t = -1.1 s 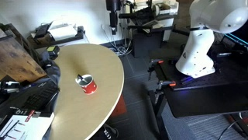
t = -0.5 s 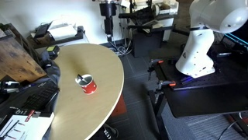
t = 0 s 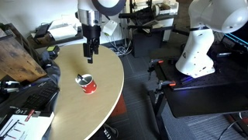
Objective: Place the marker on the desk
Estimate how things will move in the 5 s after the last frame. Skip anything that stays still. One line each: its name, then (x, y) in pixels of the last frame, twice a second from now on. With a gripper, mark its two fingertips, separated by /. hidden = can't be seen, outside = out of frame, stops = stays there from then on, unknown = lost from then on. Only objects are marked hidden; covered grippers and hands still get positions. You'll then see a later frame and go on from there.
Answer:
white marker with black cap: (83, 80) (83, 80) (83, 80) (83, 80) (84, 80) (84, 81) (80, 77) (95, 66) (107, 61) (114, 65) (116, 68)
gripper: (96, 54)/(90, 63) (91, 67)/(85, 77) (84, 75)/(80, 81) (86, 75)/(81, 81) (85, 78)/(82, 81) (85, 80)/(83, 82) (79, 75)/(77, 77) (87, 56)/(86, 58) (106, 60)/(105, 61) (111, 63)/(110, 65) (114, 68)/(114, 70)

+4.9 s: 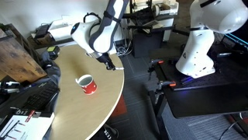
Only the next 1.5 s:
white marker with black cap: (117, 68) (113, 68) (112, 73) (112, 73)
gripper: (114, 68)/(114, 69) (111, 68)/(113, 69) (106, 65)/(111, 69) (99, 48)/(103, 53)

